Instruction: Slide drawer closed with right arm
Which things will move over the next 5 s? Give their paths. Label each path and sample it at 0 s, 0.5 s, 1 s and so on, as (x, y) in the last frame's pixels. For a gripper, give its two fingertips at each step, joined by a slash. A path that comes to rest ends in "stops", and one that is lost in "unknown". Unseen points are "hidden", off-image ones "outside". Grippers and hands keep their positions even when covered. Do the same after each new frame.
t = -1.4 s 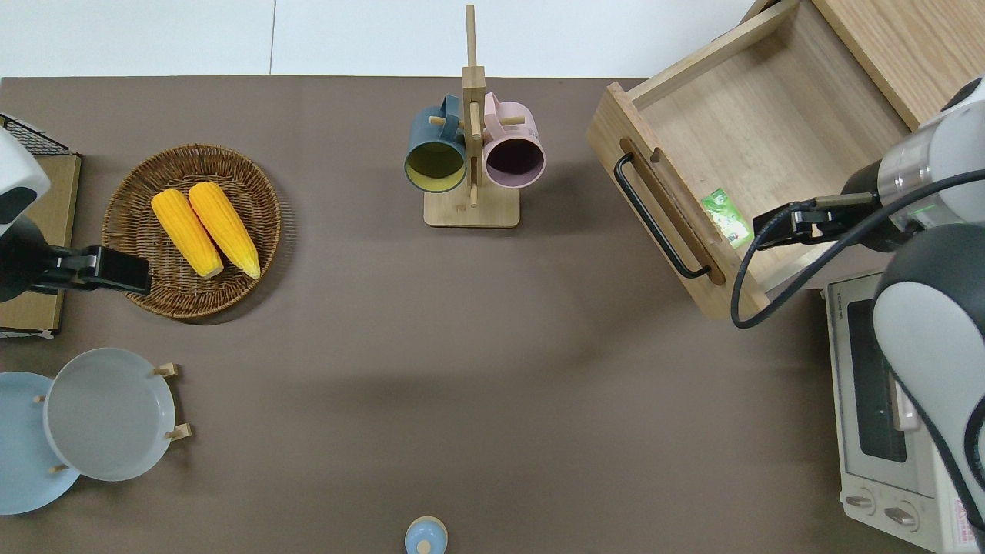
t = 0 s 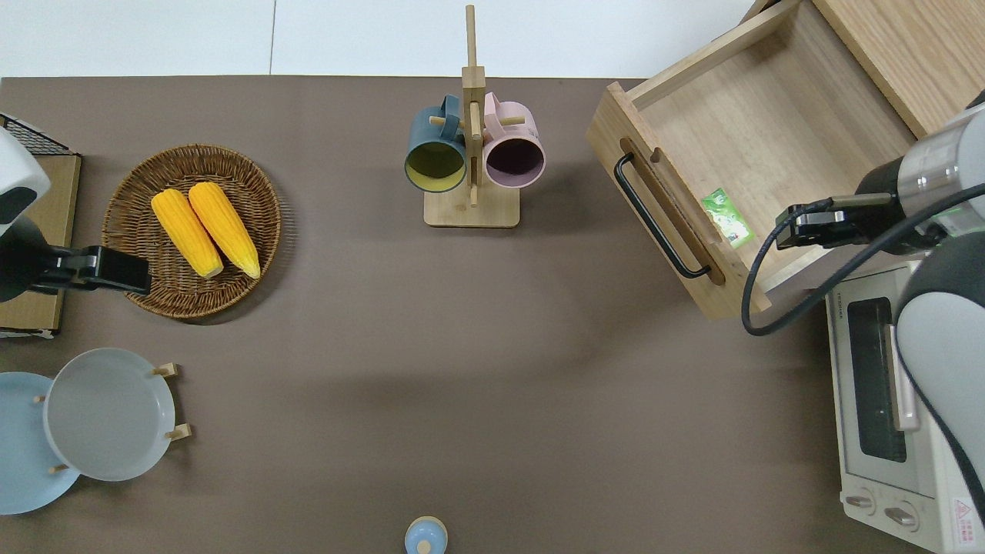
wooden drawer with black handle: (754, 157) (754, 157) (754, 157) (754, 157) (754, 157) (754, 157) (754, 157) (754, 157) (754, 157) (785, 138) (831, 109)
right gripper: (777, 220)/(779, 245) (791, 219)/(794, 244) (809, 225)/(812, 250) (753, 249)/(756, 273) (639, 266)/(646, 286) (609, 251)/(620, 269) (621, 234)/(633, 252) (642, 218)/(655, 236) (659, 205)/(671, 223) (691, 184)/(704, 203) (742, 154)/(754, 172)

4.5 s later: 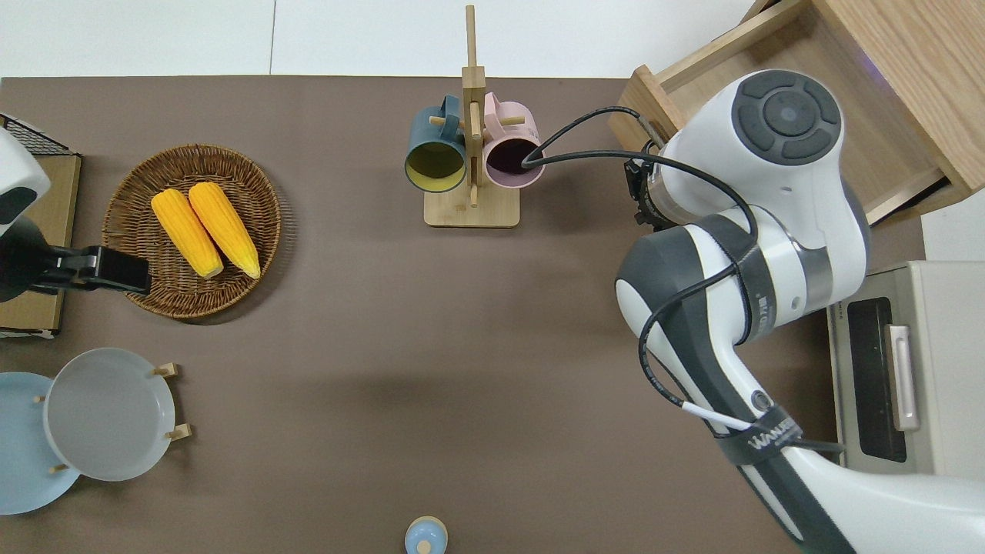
wooden drawer with black handle: (782, 140) (828, 111) (875, 81) (902, 64) (910, 59) stops
right gripper: (688, 186)/(700, 205) (738, 156)/(751, 174) (789, 124)/(802, 142) (818, 106)/(831, 124) (826, 101)/(838, 120) (828, 100)/(840, 119) (797, 117)/(810, 135) (740, 163)/(750, 182) (745, 205)/(752, 225) (759, 222)/(763, 243) (734, 228)/(737, 250)

